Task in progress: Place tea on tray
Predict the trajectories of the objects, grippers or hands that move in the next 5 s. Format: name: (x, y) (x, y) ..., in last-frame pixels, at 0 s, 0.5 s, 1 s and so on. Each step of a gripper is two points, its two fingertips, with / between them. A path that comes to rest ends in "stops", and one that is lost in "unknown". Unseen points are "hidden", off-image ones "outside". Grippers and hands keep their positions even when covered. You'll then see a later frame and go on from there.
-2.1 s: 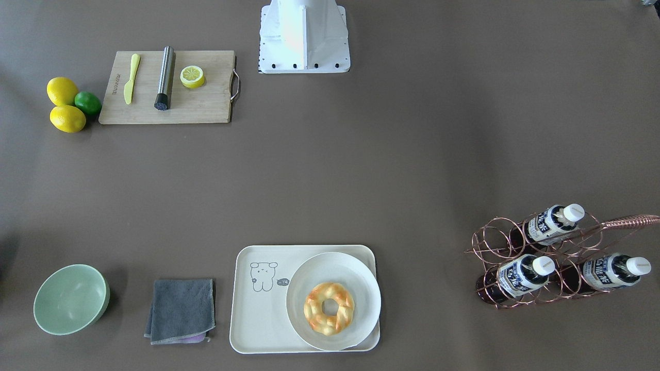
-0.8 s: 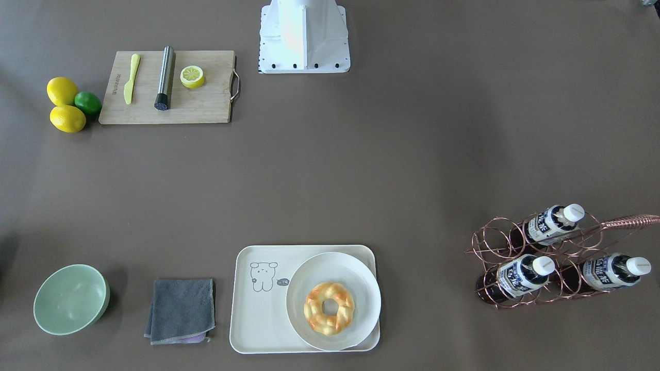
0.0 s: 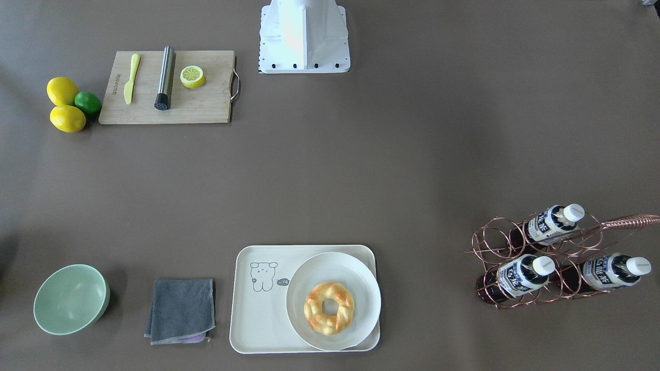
robot's left gripper: outside outside outside/(625, 143) (602, 167)/(556, 162) (590, 186)/(544, 183) (595, 200)/(548, 196) (602, 208)/(556, 204) (596, 215)/(554, 211) (585, 218)/(549, 213) (586, 216)/(554, 211) (590, 217)/(567, 214)

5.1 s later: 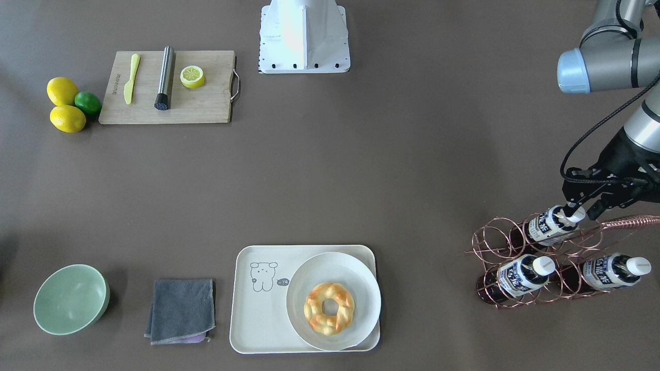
tea bottle with white cap: (544, 228) (544, 228) (544, 228) (552, 220) (566, 208) (553, 171) (518, 130) (388, 135) (338, 134) (309, 133) (306, 132)
tea bottle with white cap: (601, 274) (601, 274) (601, 274) (598, 269) (593, 259) stops
robot's left gripper: (590, 217)/(567, 214) (589, 217)/(564, 214) (586, 218)/(562, 215) (582, 218)/(566, 216) (605, 198)/(588, 196) outside/(650, 146) (590, 94)/(570, 91) (425, 102)/(407, 101) (337, 108)/(320, 106) (310, 109)/(295, 107) (306, 108)/(291, 106)

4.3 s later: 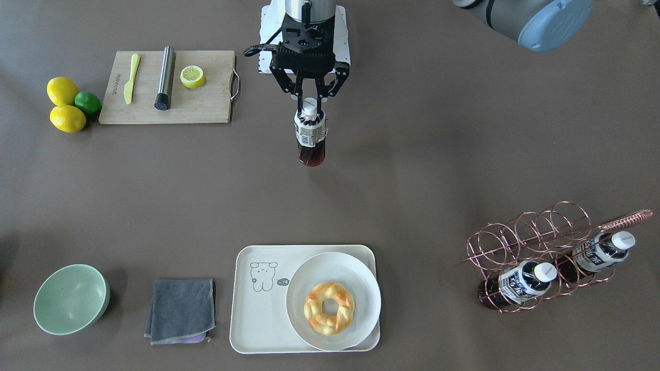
robot's left gripper: (319, 110)/(303, 108) (307, 108)/(292, 106) (306, 109)/(291, 107) (312, 116)/(293, 113) (324, 113)/(283, 106) (368, 121)/(323, 113) (482, 141)/(433, 138) (619, 161)/(567, 158) outside outside outside
robot's right gripper: outside outside outside outside outside outside outside outside (28, 139)/outside (122, 140)/(73, 143) (192, 130)/(144, 132)

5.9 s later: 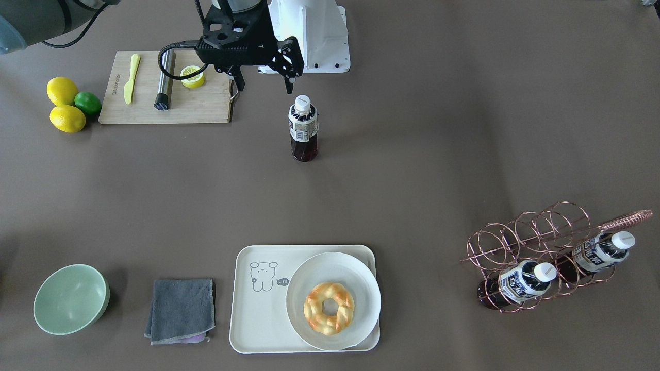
tea bottle with white cap: (303, 131) (303, 131) (303, 131) (303, 131) (303, 131) (294, 136) (275, 148) (259, 194) (245, 265) (245, 286) (248, 286)
robot's right gripper: (289, 91)/(245, 89) (311, 87)/(269, 85) (315, 94)/(275, 92) (317, 102)/(280, 100) (314, 108)/(287, 106) (308, 109)/(293, 109) (296, 113)/(279, 112) (235, 171)/(215, 169) (237, 259)/(217, 258) (245, 278)/(225, 277) (250, 275)/(231, 274)

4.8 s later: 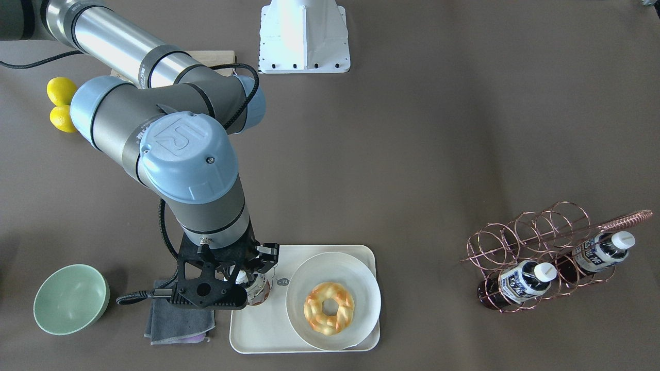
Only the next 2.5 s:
robot's right gripper: (250, 275)/(231, 274) (253, 277)/(225, 276) (266, 277)/(212, 274) (201, 225)/(144, 222) (45, 182)/outside outside

